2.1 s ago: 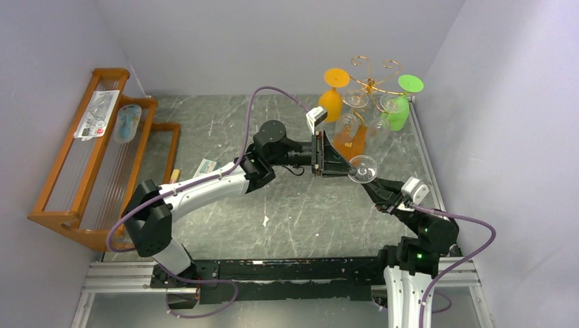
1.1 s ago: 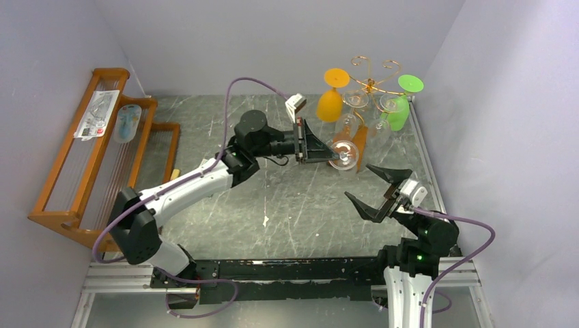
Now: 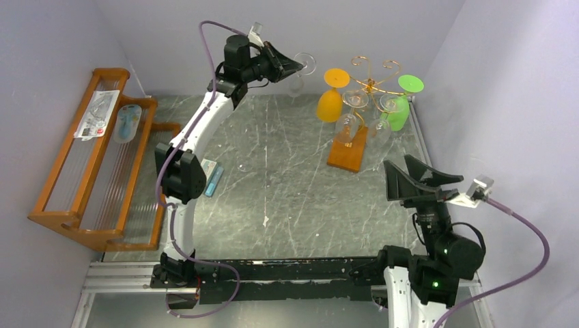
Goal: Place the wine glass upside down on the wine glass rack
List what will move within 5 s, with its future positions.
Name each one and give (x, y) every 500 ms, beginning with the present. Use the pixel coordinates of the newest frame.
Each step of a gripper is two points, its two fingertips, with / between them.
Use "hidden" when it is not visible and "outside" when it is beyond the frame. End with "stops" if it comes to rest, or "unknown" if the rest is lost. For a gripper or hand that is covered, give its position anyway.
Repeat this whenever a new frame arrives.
clear wine glass: (299, 75) (318, 80) (312, 72) (303, 65) (298, 65) (298, 63) (308, 61) (318, 61) (325, 66) (338, 65) (354, 71)
robot's left gripper: (304, 67)/(304, 67) (318, 73)/(318, 73) (311, 62)/(311, 62) (299, 57)/(300, 57) (293, 58)/(293, 57) (288, 61)/(289, 56) (270, 80)/(272, 67) (248, 114)/(259, 109) (249, 134)/(261, 133) stops
robot's right gripper: (389, 160)/(408, 154) (396, 139)/(410, 143) (380, 66)/(391, 75) (312, 36)/(327, 42) (296, 47)/(305, 49) (295, 49)/(295, 49) (300, 44)/(300, 44) (329, 39)/(329, 39) (338, 47)/(338, 47) (350, 48)/(350, 48) (364, 54)/(364, 54)

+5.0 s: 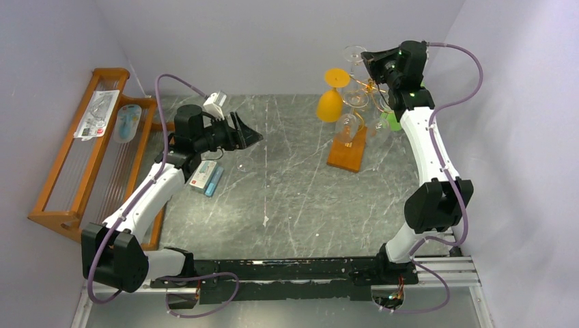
robot's left gripper: (248, 137)/(261, 137) (249, 135)/(262, 135) (249, 134)/(262, 134) (249, 134)/(262, 134) (249, 134)/(262, 134) (249, 135)/(261, 135) (247, 135)/(260, 135) (246, 135)/(259, 135) (245, 134)/(259, 134) (236, 122)/(253, 123) (232, 119)/(249, 121)
robot's right gripper: (364, 54)/(364, 54) (372, 54)/(372, 54) (372, 51)/(372, 51) (366, 49)/(366, 49) (363, 52)/(363, 52) (364, 55)/(364, 55) (365, 52)/(367, 55) (362, 56)/(364, 59) (358, 47)/(368, 60) (374, 36)/(387, 52) (370, 92)/(385, 97)

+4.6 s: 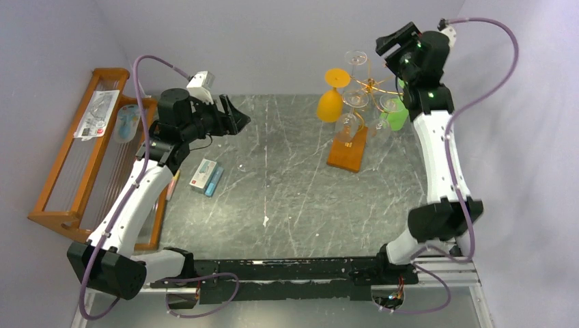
clear wine glass: (244, 162) (244, 162) (244, 162) (247, 156) (261, 154) (304, 170) (331, 185) (337, 187) (340, 188) (338, 194) (344, 199)
robot's left gripper: (231, 118)/(248, 119) (239, 121)/(256, 124) (242, 124)/(257, 126) (249, 133)/(253, 134) (264, 134)/(265, 135) (291, 168)/(292, 168) (318, 181)/(319, 182) (331, 189)/(332, 191) (335, 195)/(337, 198) (315, 182)/(334, 203) (315, 172)/(335, 193)
robot's right gripper: (380, 39)/(394, 54) (360, 120)/(372, 120) (348, 158)/(358, 153) (343, 167)/(352, 165) (346, 169)/(354, 173) (357, 170)/(360, 182) (348, 179)/(348, 194) (343, 179)/(342, 189) (345, 178)/(345, 178) (355, 180)/(355, 180) (365, 176)/(365, 176)

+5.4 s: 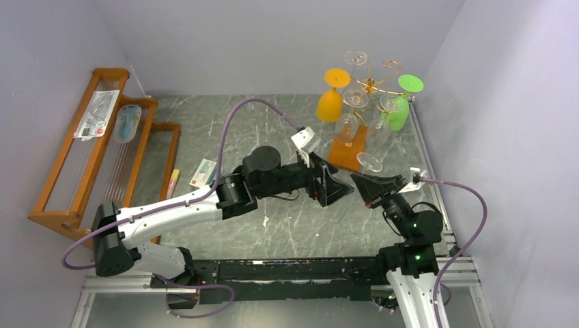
clear wine glass: (356, 177) (355, 159) (348, 162) (344, 162) (336, 161) (327, 160) (326, 163) (324, 166) (325, 163) (345, 161) (386, 158)
robot's left gripper: (338, 169)/(353, 187) (334, 159)/(341, 158) (341, 164)/(342, 157) (344, 167)/(344, 166) (333, 160)/(333, 160) (324, 166)/(324, 166) (322, 169)/(322, 169) (321, 172)/(322, 172) (318, 171)/(320, 170) (299, 162)/(308, 161) (286, 157)/(300, 159)
robot's right gripper: (355, 173)/(355, 173) (348, 162)/(348, 162) (342, 166)/(342, 166) (339, 166)/(339, 166) (334, 174)/(344, 156) (340, 154)/(349, 150) (335, 159)/(339, 162) (327, 163)/(329, 165) (324, 164)/(324, 164) (344, 165)/(344, 165) (390, 158)/(390, 158)

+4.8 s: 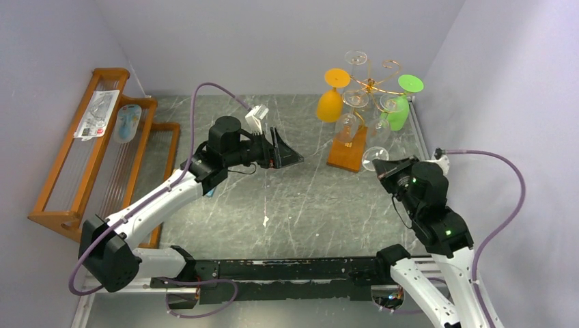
clear wine glass: (374, 163) (415, 147) (424, 88) (376, 35) (376, 21) (375, 29) (377, 48) (379, 62) (386, 65) stops
robot's left gripper: (289, 157)/(302, 158) (278, 156)/(294, 157) (278, 160)/(293, 161) (279, 160)/(293, 160) (281, 159)/(294, 159) (281, 161)/(294, 161) stops
robot's right gripper: (376, 163)/(376, 163) (417, 145)/(417, 145) (437, 84)/(437, 84) (370, 29)/(370, 29) (378, 11)/(378, 11) (372, 21)/(372, 21) (376, 39)/(376, 39) (376, 56)/(376, 56) (386, 56)/(386, 56) (394, 53)/(394, 53) (386, 53)/(386, 53)

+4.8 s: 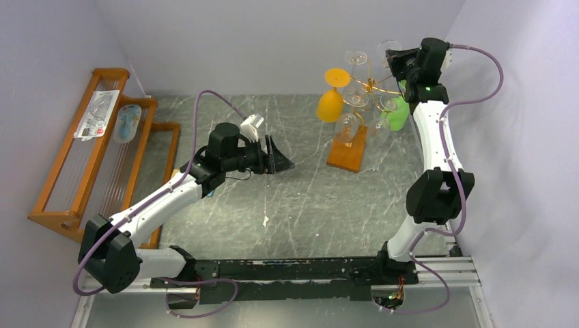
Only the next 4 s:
robot's left gripper: (280, 164)/(293, 165) (279, 164)/(293, 164) (279, 164)/(292, 165) (275, 165)/(290, 166) (271, 162)/(287, 163) (249, 141)/(272, 147) (220, 128)/(247, 134) (202, 140)/(230, 143) (202, 144)/(230, 147)
robot's right gripper: (389, 52)/(389, 52) (385, 54)/(385, 55) (384, 55)/(384, 61) (379, 54)/(379, 65) (382, 42)/(382, 54) (412, 63)/(419, 77) (423, 153)/(439, 168) (431, 188)/(451, 205) (433, 193)/(455, 209)

